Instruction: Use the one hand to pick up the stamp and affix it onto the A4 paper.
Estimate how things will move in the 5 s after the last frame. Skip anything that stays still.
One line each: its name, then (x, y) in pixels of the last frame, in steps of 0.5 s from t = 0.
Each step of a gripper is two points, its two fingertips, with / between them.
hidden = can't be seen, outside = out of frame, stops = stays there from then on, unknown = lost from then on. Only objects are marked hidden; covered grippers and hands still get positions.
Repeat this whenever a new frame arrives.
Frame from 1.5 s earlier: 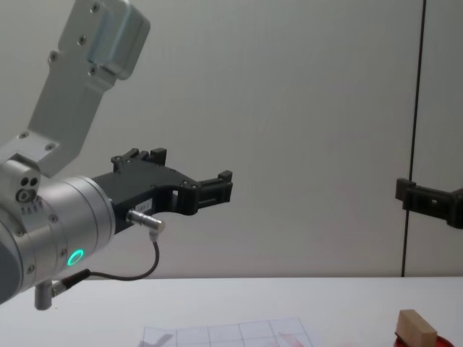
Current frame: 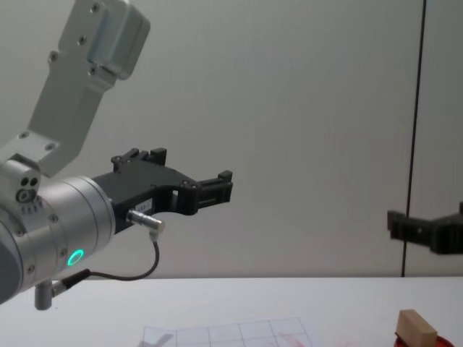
wooden stamp: (416, 330) (416, 330) (416, 330) (416, 330) (418, 330) (411, 321) (371, 294) (311, 287) (306, 304) (301, 321) (296, 334)
robot's right gripper: (393, 210)/(461, 200) (392, 257)/(461, 247) (392, 285)/(459, 275) (393, 305)/(450, 296) (407, 315)/(436, 311) (411, 310)/(427, 308) (372, 274)/(386, 272) (300, 270)/(314, 266) (286, 292)/(300, 288) (295, 311)/(309, 307) (291, 327)/(305, 321)

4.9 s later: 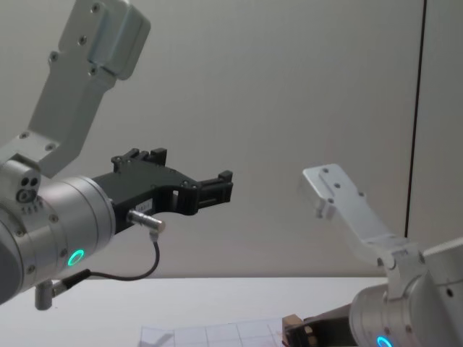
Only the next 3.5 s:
wooden stamp: (297, 334) (295, 335) (300, 325) (312, 271) (340, 241) (389, 264) (419, 296) (422, 326)
robot's right gripper: (293, 323)/(306, 318) (290, 343)/(303, 336) (293, 334)/(306, 329) (298, 266)/(312, 264) (334, 225)/(348, 224) (387, 256)/(402, 255) (414, 299)/(430, 298) (412, 318)/(444, 315)

